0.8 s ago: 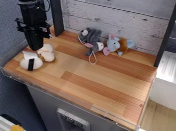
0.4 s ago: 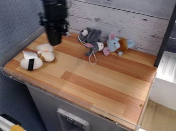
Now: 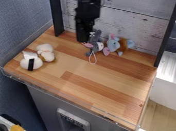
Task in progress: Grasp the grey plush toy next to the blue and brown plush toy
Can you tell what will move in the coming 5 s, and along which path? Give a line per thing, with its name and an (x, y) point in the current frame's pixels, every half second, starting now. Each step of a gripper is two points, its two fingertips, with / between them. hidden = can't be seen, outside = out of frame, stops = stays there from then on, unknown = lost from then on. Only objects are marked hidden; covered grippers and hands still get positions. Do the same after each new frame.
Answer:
grey plush bear with white snout: (87, 35) (87, 35) (87, 35) (87, 35) (86, 35) (84, 34) (83, 34) stops
black robot gripper: (81, 40)/(84, 42) (92, 31)/(100, 37) (98, 25)/(109, 33) (97, 25)/(109, 32) (93, 38)/(103, 44) (91, 44)/(100, 49) (90, 44)/(100, 50) (90, 45)/(99, 51) (91, 45)/(100, 50) (91, 44)/(101, 50) (92, 44)/(101, 50)

